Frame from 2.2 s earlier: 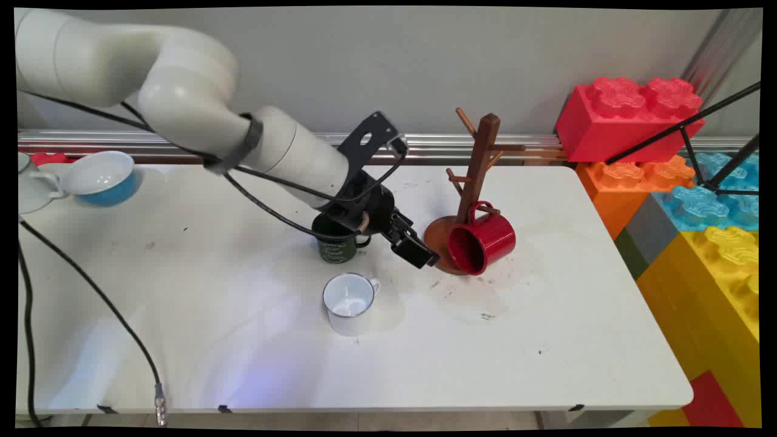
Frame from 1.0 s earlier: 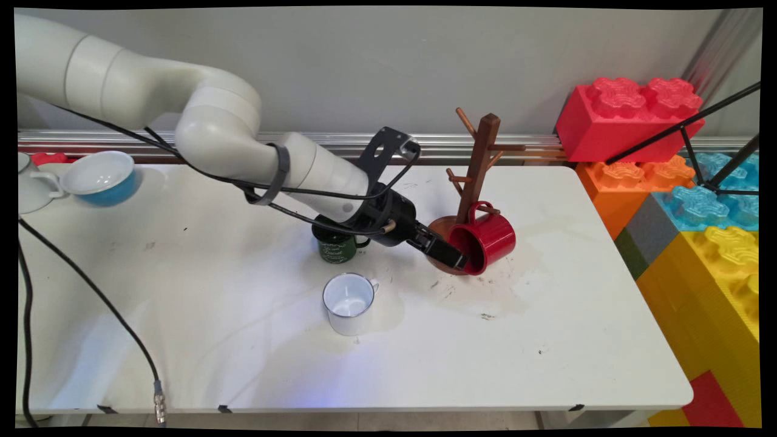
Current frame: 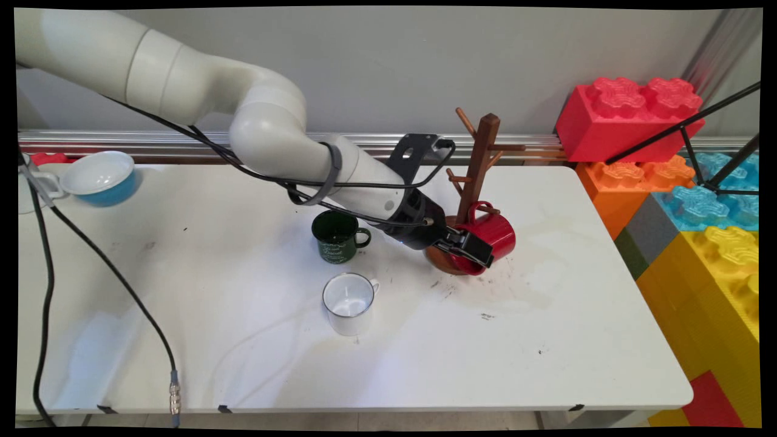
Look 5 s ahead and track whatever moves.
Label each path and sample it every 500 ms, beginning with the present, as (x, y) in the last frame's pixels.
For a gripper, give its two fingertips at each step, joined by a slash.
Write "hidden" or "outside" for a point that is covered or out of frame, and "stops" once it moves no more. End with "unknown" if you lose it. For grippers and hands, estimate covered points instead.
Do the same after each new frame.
robot gripper: (490, 261)/(476, 263) (495, 259)/(480, 262) (500, 258)/(485, 261) (503, 255)/(488, 260) (504, 252)/(490, 257) (506, 249)/(492, 255) (510, 248)/(495, 254) (514, 248)/(498, 254) (513, 247)/(498, 253) (507, 246)/(496, 251) (501, 245)/(495, 249)

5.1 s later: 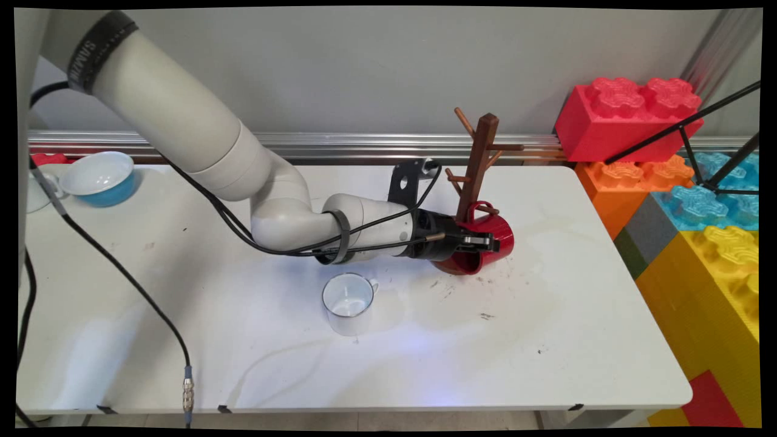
red mug: (480, 240) (487, 237) (502, 241) (520, 248) (507, 248) (495, 246) (482, 241) (457, 237) (440, 247) (430, 270) (425, 289)
robot gripper: (499, 245)/(494, 249) (505, 240)/(501, 243) (521, 243)/(516, 247) (539, 251)/(533, 255) (528, 253)/(521, 256) (517, 251)/(511, 254) (505, 244)/(499, 248) (482, 242)/(476, 245) (464, 257)/(458, 258) (455, 285)/(447, 283) (449, 306)/(442, 303)

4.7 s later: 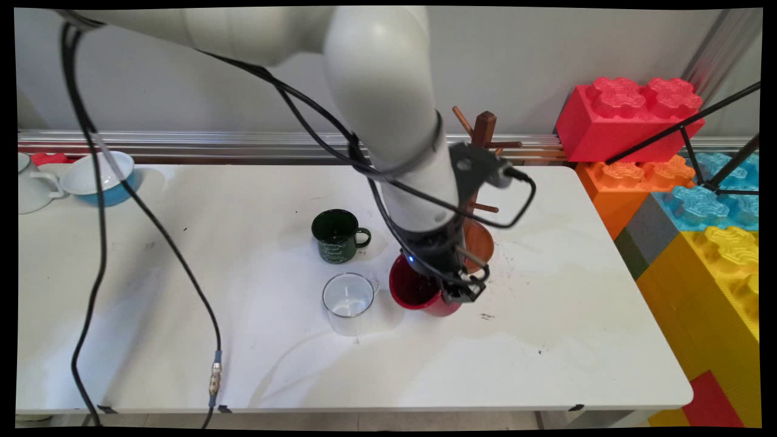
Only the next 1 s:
red mug: (426, 282) (424, 296) (421, 310)
robot gripper: (450, 299)/(443, 296) (448, 313)/(441, 310) (445, 327)/(438, 324)

